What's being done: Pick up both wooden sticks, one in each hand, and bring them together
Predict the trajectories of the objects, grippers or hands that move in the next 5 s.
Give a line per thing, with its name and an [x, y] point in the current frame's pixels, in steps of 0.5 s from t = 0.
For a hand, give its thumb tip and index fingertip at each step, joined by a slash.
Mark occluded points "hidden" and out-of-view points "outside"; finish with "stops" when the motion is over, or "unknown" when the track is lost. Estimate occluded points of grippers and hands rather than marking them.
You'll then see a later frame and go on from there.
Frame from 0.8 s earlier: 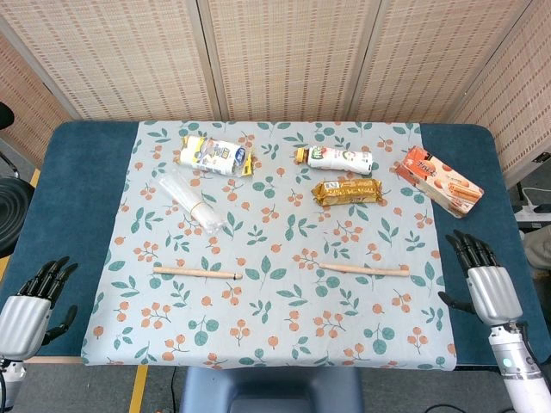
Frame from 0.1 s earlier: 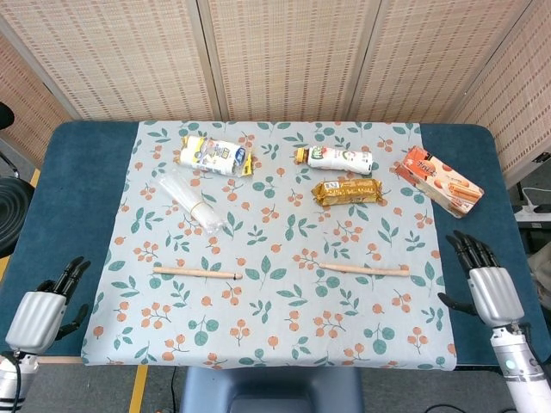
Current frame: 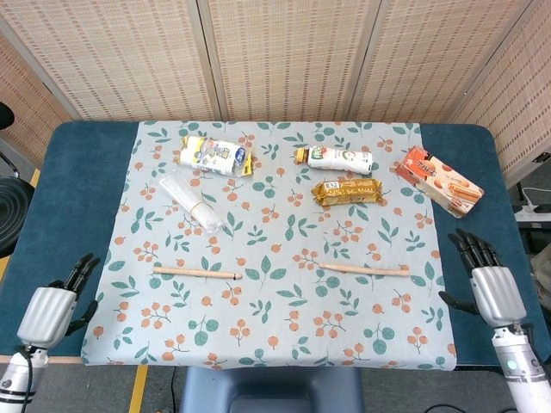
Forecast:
wooden drumstick: [197, 273] [197, 273] [197, 273] [197, 273] [197, 273] [197, 273] [197, 274] [196, 274] [156, 271] [126, 273] [114, 275]
left robot hand: [96, 301]/[99, 258] [133, 296]/[142, 267] [164, 290]/[175, 269] [177, 285]/[189, 263] [181, 281]/[190, 257] [179, 280]/[186, 262] [180, 279]/[184, 263] [178, 279]/[182, 264] [135, 280]/[137, 267] [103, 283]/[104, 272] [94, 285]/[93, 274]
right robot hand: [439, 293]/[449, 234] [441, 291]/[452, 232] [443, 291]/[453, 232] [441, 296]/[451, 237] [440, 300]/[449, 240] [439, 302]/[447, 242] [438, 303]/[445, 243] [438, 300]/[445, 240] [425, 286]/[426, 240] [406, 276]/[404, 247] [383, 275]/[383, 259]

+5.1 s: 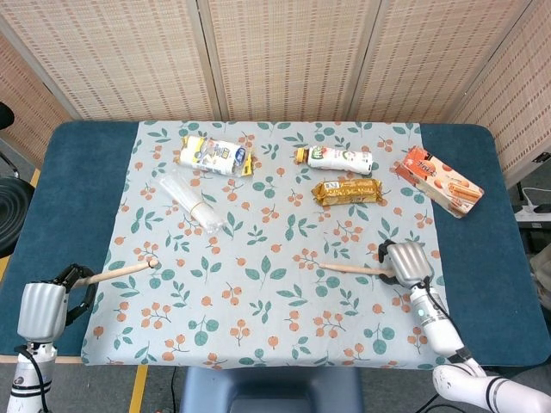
wooden drumstick: [113, 274] [113, 274] [113, 274] [111, 274] [111, 273] [137, 263] [194, 262] [243, 283] [248, 281] [249, 278] [230, 272]
wooden drumstick: [364, 270] [363, 271] [363, 271] [364, 272] [370, 266] [373, 257] [348, 256] [321, 244] [307, 263] [307, 279] [319, 268]
left robot hand: [93, 284]/[92, 274] [93, 284]/[92, 274] [94, 284]/[93, 274] [92, 283]/[92, 274] [91, 283]/[91, 274] [119, 274]/[119, 262] [174, 269]/[176, 257] [218, 286]/[221, 274] [224, 284]/[227, 273] [226, 281]/[230, 269] [205, 275]/[209, 264]
right robot hand: [381, 275]/[381, 260] [372, 276]/[370, 264] [369, 276]/[366, 264] [368, 276]/[366, 266] [375, 272]/[375, 262] [377, 263]/[378, 253] [354, 262]/[355, 250] [329, 250]/[330, 239] [317, 270]/[314, 259] [318, 285]/[313, 274] [330, 274]/[327, 263]

